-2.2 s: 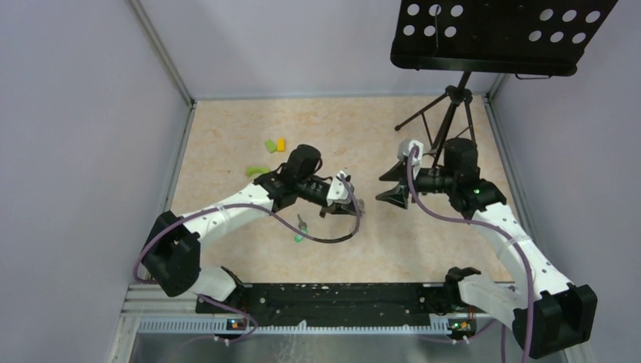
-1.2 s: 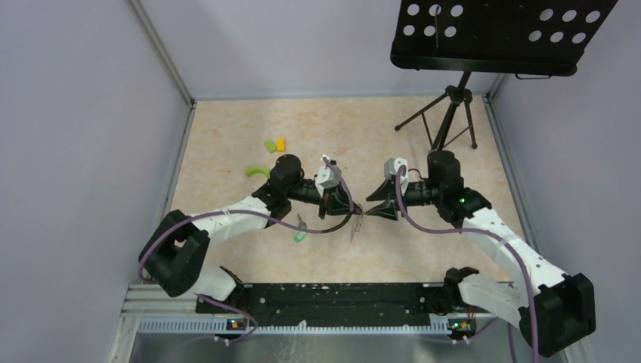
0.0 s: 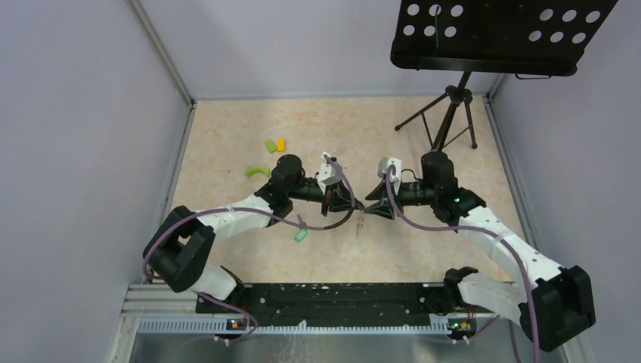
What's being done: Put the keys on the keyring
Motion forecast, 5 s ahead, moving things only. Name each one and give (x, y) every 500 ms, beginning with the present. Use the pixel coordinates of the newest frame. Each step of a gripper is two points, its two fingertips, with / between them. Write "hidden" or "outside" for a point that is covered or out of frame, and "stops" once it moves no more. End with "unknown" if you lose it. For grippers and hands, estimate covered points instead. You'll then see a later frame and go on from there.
large metal keyring: (360, 219) (357, 214) (356, 213) (357, 212) (355, 208) (355, 205) (356, 205) (355, 205) (365, 215) (367, 215) (359, 209)
left gripper: (363, 207)/(362, 210) (361, 201)/(360, 204) (361, 199)/(360, 202) (360, 197)/(359, 200) (357, 194)/(356, 197) (356, 193)/(355, 196) (355, 193)/(354, 196) (354, 194)/(352, 198) (352, 201)/(351, 209) (356, 197)/(354, 211) (360, 193)/(358, 209)
right gripper: (365, 198)/(365, 211) (366, 203)/(366, 218) (360, 210)/(361, 224) (359, 211)/(360, 221) (358, 208)/(358, 218) (358, 205)/(358, 213) (358, 204)/(358, 209) (359, 206)/(359, 209) (362, 200)/(363, 203) (363, 195)/(364, 198) (362, 193)/(363, 196)

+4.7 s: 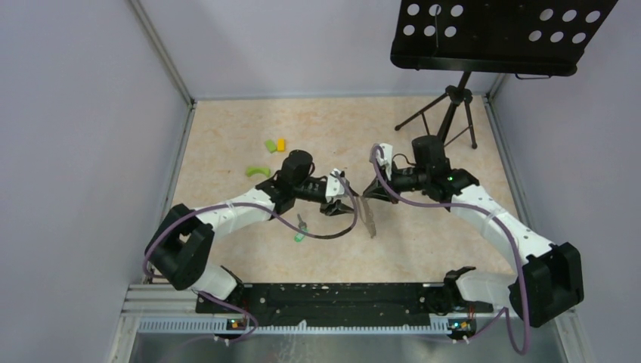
large metal keyring: (368, 215) (355, 207) (358, 211) (355, 215) (354, 212) (355, 208) (370, 207) (380, 206) stops
left gripper: (359, 196)/(356, 212) (361, 193)/(359, 207) (361, 197)/(359, 201) (359, 198)/(358, 201) (358, 197)/(357, 200) (358, 194)/(357, 197) (351, 186)/(353, 196) (342, 186)/(347, 200) (337, 192)/(343, 205) stops
right gripper: (363, 194)/(364, 197) (362, 193)/(363, 196) (362, 194)/(363, 197) (367, 187)/(365, 197) (370, 180)/(367, 196) (368, 180)/(364, 196) (372, 186)/(379, 198) (379, 184)/(392, 194) (384, 180)/(395, 190) stops

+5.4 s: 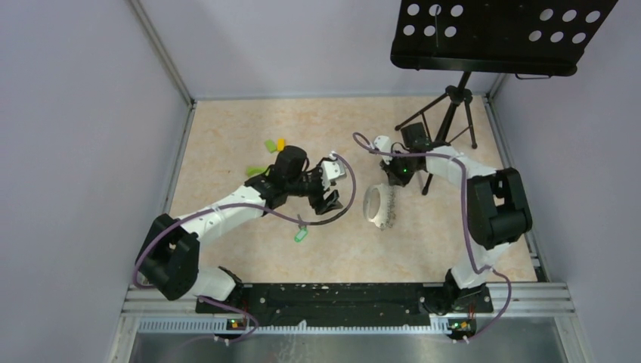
large metal keyring: (379, 205) (367, 188) (364, 186) (363, 205) (356, 195) (357, 197) (367, 200) (367, 202) (365, 208) (358, 204) (358, 192)
left gripper: (337, 192)/(343, 207) (347, 174)/(352, 192) (354, 174)/(356, 190) (359, 182)/(358, 189) (362, 183)/(361, 188) (361, 183)/(360, 186) (360, 183)/(359, 186) (361, 185)/(360, 188) (362, 190)/(361, 193) (361, 188)/(360, 192) (356, 178)/(356, 191)
right gripper: (390, 183)/(394, 185) (371, 173)/(372, 176) (365, 178)/(365, 181) (363, 180)/(364, 183) (363, 180)/(364, 183) (363, 180)/(364, 184) (363, 180)/(364, 185) (364, 180)/(365, 189) (365, 181)/(365, 192) (363, 186)/(363, 190) (357, 176)/(358, 179)

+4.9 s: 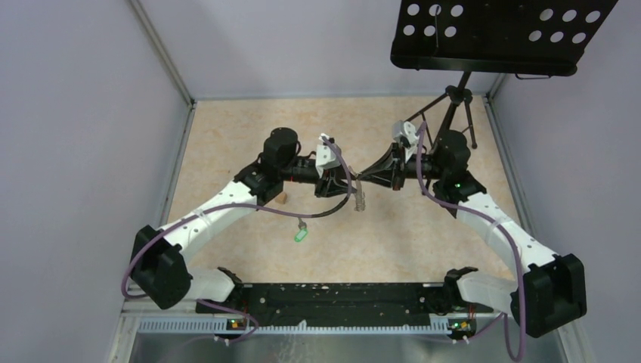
large metal keyring: (358, 191) (359, 202) (356, 197) (358, 200) (358, 205) (361, 202) (360, 203) (360, 203) (359, 204) (353, 204) (349, 202)

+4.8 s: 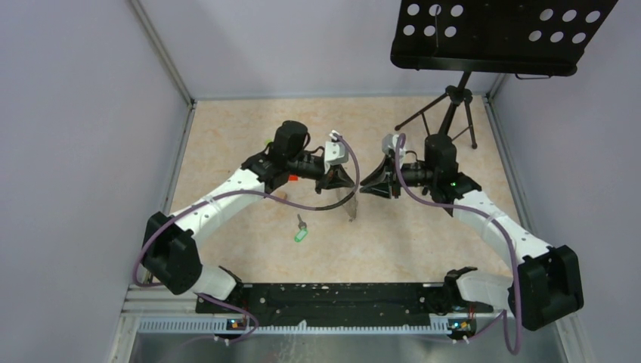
large metal keyring: (349, 203) (349, 201) (349, 199) (350, 195) (351, 204) (351, 207) (342, 214) (339, 216) (345, 215) stops
left gripper: (355, 183)/(354, 187) (353, 183)/(352, 191) (351, 182)/(350, 195) (347, 180)/(347, 200) (349, 182)/(348, 194) (351, 187)/(350, 191) (343, 198)/(342, 201) (338, 206)/(337, 208) (342, 206)/(341, 210) (346, 205)/(346, 209) (346, 203)/(346, 208)
right gripper: (360, 183)/(361, 191) (358, 183)/(359, 189) (356, 183)/(357, 188) (355, 182)/(355, 185) (353, 186)/(354, 189) (353, 187)/(354, 191) (360, 180)/(359, 192) (364, 178)/(362, 195) (357, 186)/(356, 202) (350, 194)/(351, 207) (349, 199)/(350, 209)

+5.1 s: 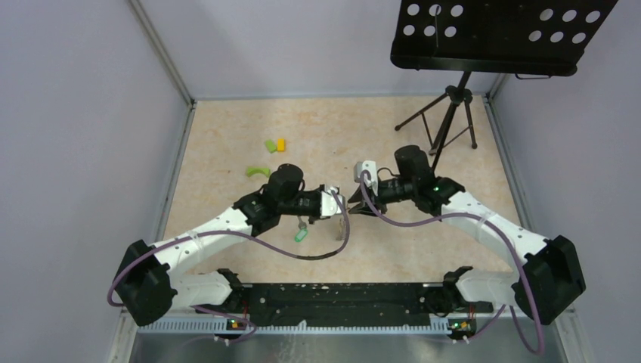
large metal keyring: (343, 221) (343, 211) (344, 200) (341, 202) (340, 204) (341, 205) (342, 212) (346, 210) (346, 208) (345, 203) (344, 211)
left gripper: (347, 203)/(346, 208) (344, 198)/(343, 206) (336, 181)/(337, 196) (338, 180)/(337, 190) (339, 185)/(338, 189) (344, 185)/(343, 187) (347, 188)/(346, 191) (346, 188)/(345, 193) (338, 183)/(338, 203) (341, 187)/(340, 200) (346, 193)/(345, 199)
right gripper: (349, 201)/(350, 210) (347, 204)/(348, 208) (344, 190)/(345, 194) (340, 185)/(341, 189) (341, 183)/(341, 189) (349, 180)/(347, 194) (348, 185)/(349, 196) (347, 190)/(348, 196) (345, 193)/(346, 196) stops

